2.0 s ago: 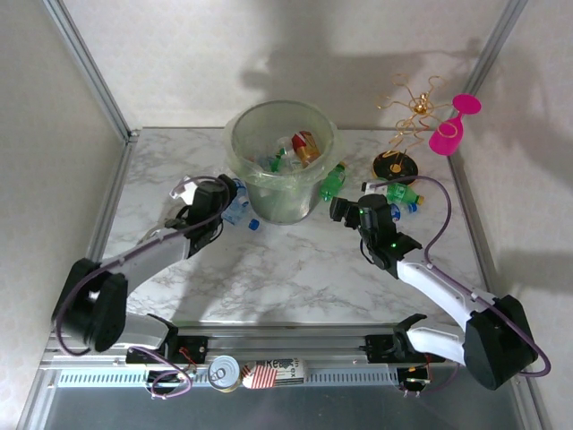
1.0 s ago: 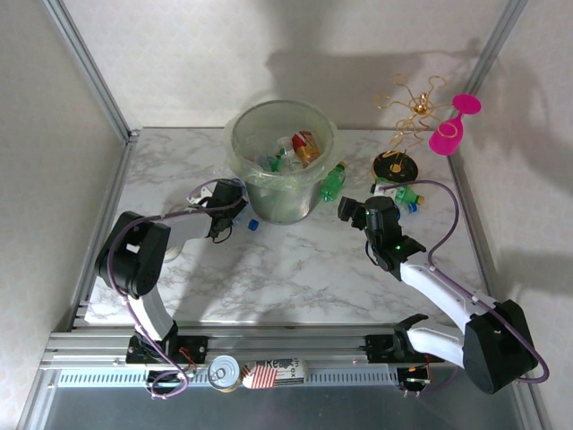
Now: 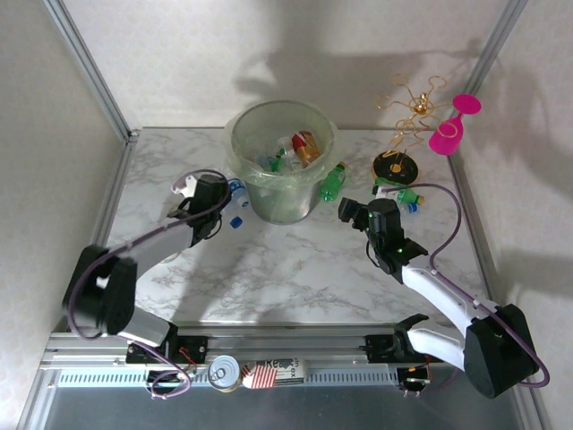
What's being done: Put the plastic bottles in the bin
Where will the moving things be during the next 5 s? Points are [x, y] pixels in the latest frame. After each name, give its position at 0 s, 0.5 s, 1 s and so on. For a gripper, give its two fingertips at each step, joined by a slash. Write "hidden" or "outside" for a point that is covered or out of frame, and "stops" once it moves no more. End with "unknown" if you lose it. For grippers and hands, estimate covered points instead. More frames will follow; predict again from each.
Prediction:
clear bottle with pale blue label: [216, 205] [199, 172] [231, 128] [271, 122] [290, 139] [300, 146] [307, 150] stops
robot's left gripper: [207, 201]/[219, 187] [173, 173]/[183, 160] [219, 113]/[234, 106] [275, 98]/[291, 97] [280, 110]/[313, 114] [229, 122]/[264, 120] [179, 184]/[205, 169] [171, 205]/[191, 186] [171, 207]/[190, 187] stops
robot's right gripper: [348, 201]/[378, 208] [332, 199]/[360, 202] [331, 198]/[358, 200] [341, 202]/[368, 205] [348, 204]/[376, 209] [372, 192]/[402, 203] [383, 195]/[409, 211] [379, 200]/[401, 218] [378, 203]/[398, 220] [382, 212]/[403, 229] [380, 209]/[400, 226]

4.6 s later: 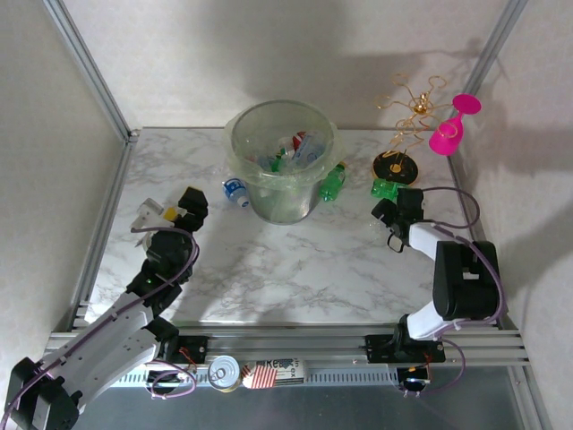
clear bottle with blue label and blue cap: [392, 215] [394, 218] [396, 218] [400, 217] [404, 201] [349, 153] [302, 123] [280, 132] [276, 141] stops
robot's left gripper: [171, 207]/[189, 187] [169, 206]/[186, 186] [168, 206]/[185, 186] [159, 205]/[176, 183] [171, 192]/[191, 172] [169, 198]/[187, 177] [165, 204]/[183, 184] [169, 207]/[189, 188] [182, 208]/[202, 189] [201, 194]/[223, 176] [214, 192]/[236, 175]
robot's right gripper: [382, 211]/[403, 228] [381, 210]/[400, 225] [385, 216]/[397, 228] [394, 210]/[405, 220] [394, 195]/[405, 203] [350, 148]/[362, 151] [288, 120]/[302, 119] [271, 121]/[300, 117] [305, 130]/[340, 127] [348, 180]/[380, 185] [355, 191]/[385, 200]

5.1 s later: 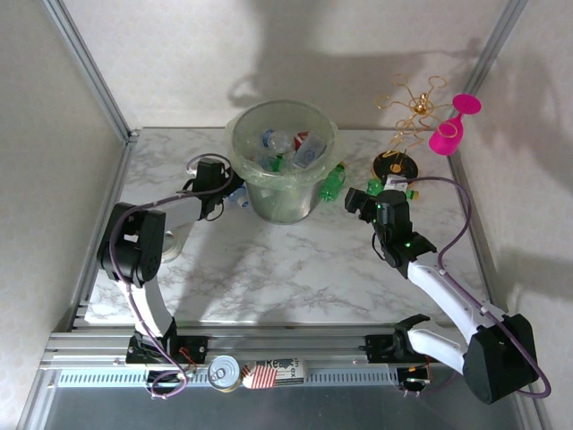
clear bottle with blue label and white cap: [233, 187] [227, 190] [222, 192] [191, 164] [202, 118] [268, 129] [278, 150] stops
robot's left gripper: [215, 193]/[237, 176] [216, 199]/[235, 187] [213, 201]/[228, 191] [188, 174]/[203, 163] [201, 127]/[217, 118] [266, 129]/[285, 127] [270, 136]/[302, 136] [217, 137]/[251, 131] [181, 201]/[205, 184] [186, 215]/[206, 196] [187, 217]/[206, 198]
robot's right gripper: [355, 191]/[386, 200] [357, 190]/[388, 199] [357, 189]/[387, 199] [347, 194]/[375, 202] [345, 194]/[373, 202] [350, 189]/[377, 198] [350, 192]/[378, 201] [346, 198]/[374, 207] [336, 188]/[362, 199] [328, 171]/[351, 182] [326, 182]/[344, 190]

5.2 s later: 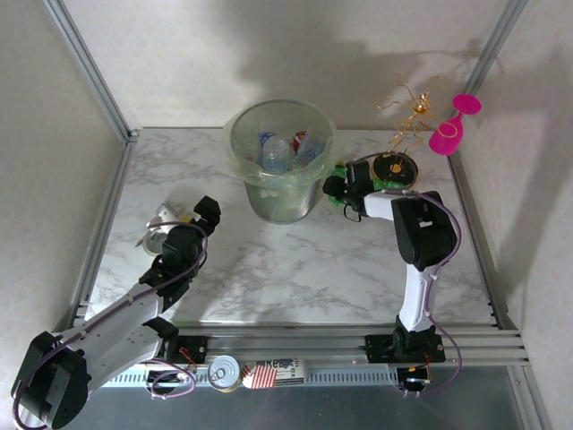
green bottle with yellow cap: [338, 185] [346, 186] [367, 153] [320, 111] [294, 123] [283, 124] [276, 121] stops
robot's left gripper: [187, 217]/[206, 198] [188, 217]/[207, 197] [195, 216]/[214, 197] [190, 213]/[207, 194] [178, 220]/[194, 200] [180, 219]/[199, 201] [197, 210]/[217, 196] [198, 201]/[218, 187] stops
robot's right gripper: [329, 186]/[343, 192] [335, 189]/[350, 194] [357, 159]/[375, 162] [311, 125]/[327, 123] [283, 129]/[304, 126] [285, 125]/[315, 121] [331, 144]/[365, 145] [375, 180]/[405, 190] [379, 176]/[408, 181] [368, 174]/[395, 176] [365, 179]/[391, 181]

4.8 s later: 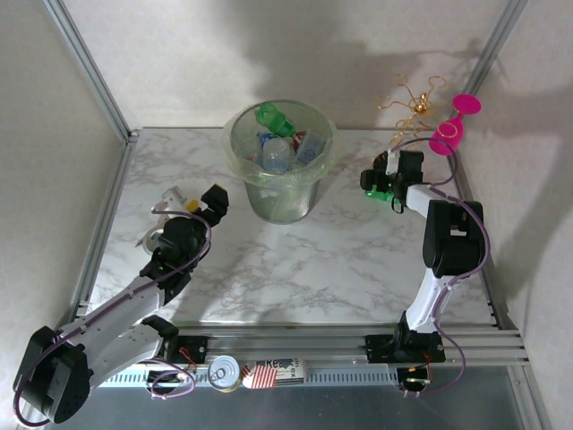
green bottle with yellow cap: [389, 193] [386, 205] [378, 217] [371, 214] [365, 186] [352, 158] [314, 127] [295, 119] [293, 128] stops
robot's left gripper: [196, 200]/[217, 185] [194, 200]/[215, 185] [194, 201]/[214, 187] [192, 201]/[212, 186] [184, 206]/[204, 189] [181, 210]/[201, 192] [182, 211]/[202, 193] [180, 212]/[200, 194] [180, 212]/[200, 194] [170, 205]/[192, 187] [161, 200]/[189, 183]
robot's right gripper: [365, 178]/[392, 179] [365, 184]/[391, 189] [360, 204]/[387, 210] [357, 217]/[378, 219] [356, 203]/[373, 205] [340, 142]/[355, 143] [291, 99]/[308, 97] [277, 109]/[300, 106] [280, 108]/[311, 104] [324, 133]/[360, 130] [367, 189]/[399, 192]

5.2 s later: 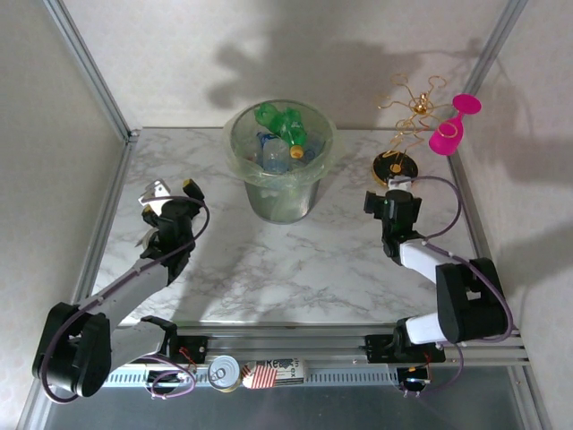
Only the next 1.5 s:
robot's left gripper: [155, 201]/[184, 183] [153, 213]/[183, 198] [157, 216]/[189, 205] [151, 215]/[182, 204]
robot's right gripper: [375, 193]/[407, 198] [388, 201]/[418, 208] [392, 204]/[423, 212] [392, 204]/[423, 211]

